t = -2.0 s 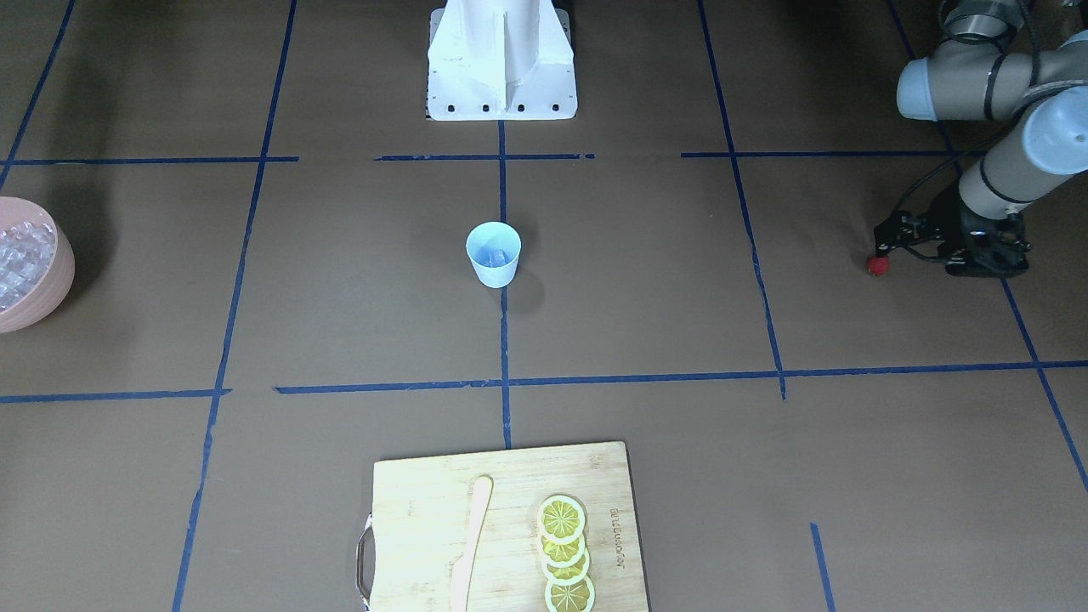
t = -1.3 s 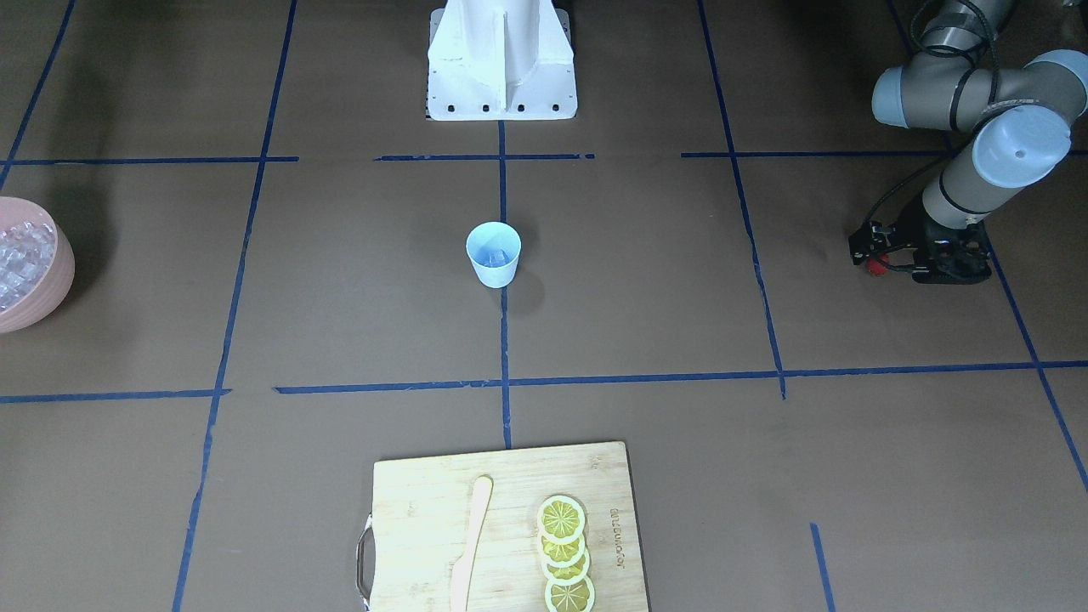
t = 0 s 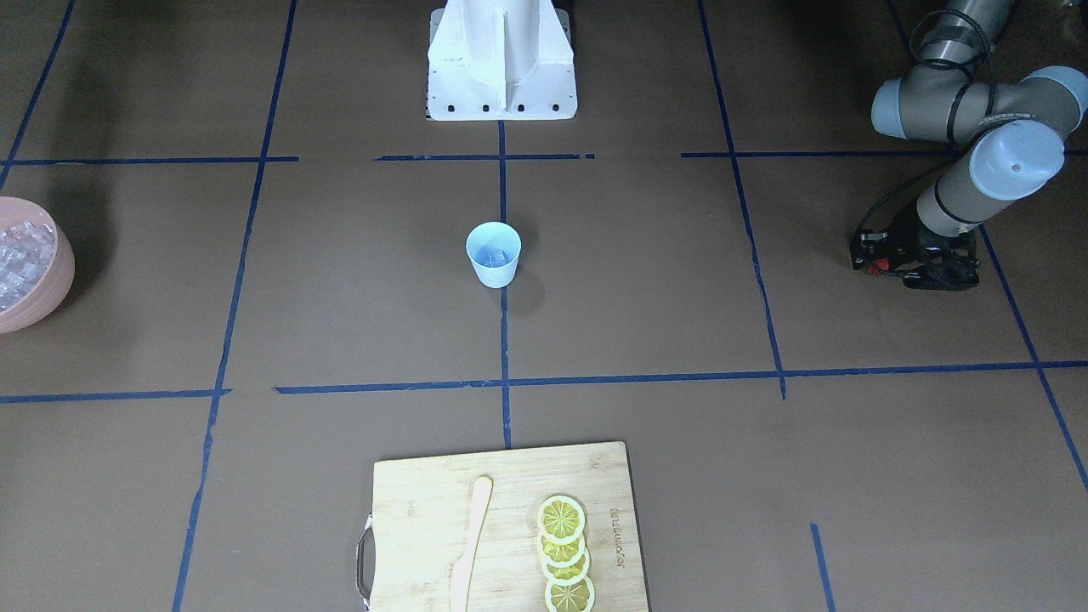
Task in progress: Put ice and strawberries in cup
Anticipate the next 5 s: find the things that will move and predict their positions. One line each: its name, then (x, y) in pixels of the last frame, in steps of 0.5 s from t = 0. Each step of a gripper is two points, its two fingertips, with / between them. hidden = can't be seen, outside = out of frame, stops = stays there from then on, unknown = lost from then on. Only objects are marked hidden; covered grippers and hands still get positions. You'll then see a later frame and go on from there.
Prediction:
red strawberry: (877, 265) (874, 265) (840, 263) (702, 252) (545, 239) (517, 229) (500, 234) (501, 262) stops
robot's left gripper: (887, 269)/(855, 267) (878, 266)/(854, 265) (859, 262)/(841, 260) (738, 263)/(720, 262) (560, 243)/(541, 242) (513, 229)/(493, 227) (503, 228)/(483, 226) (509, 237)/(482, 235) (520, 242)/(486, 240) (658, 239)/(620, 234) (891, 241)/(853, 230)

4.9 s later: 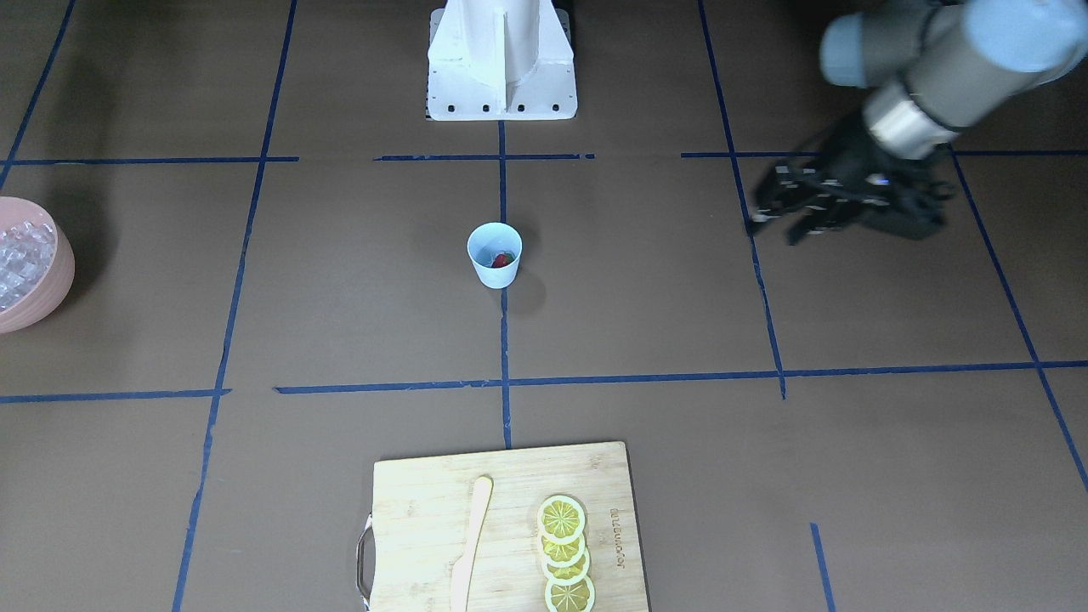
robot's left gripper: (840, 242)/(803, 232) (1053, 220)/(1010, 208) outside outside outside outside outside outside stops

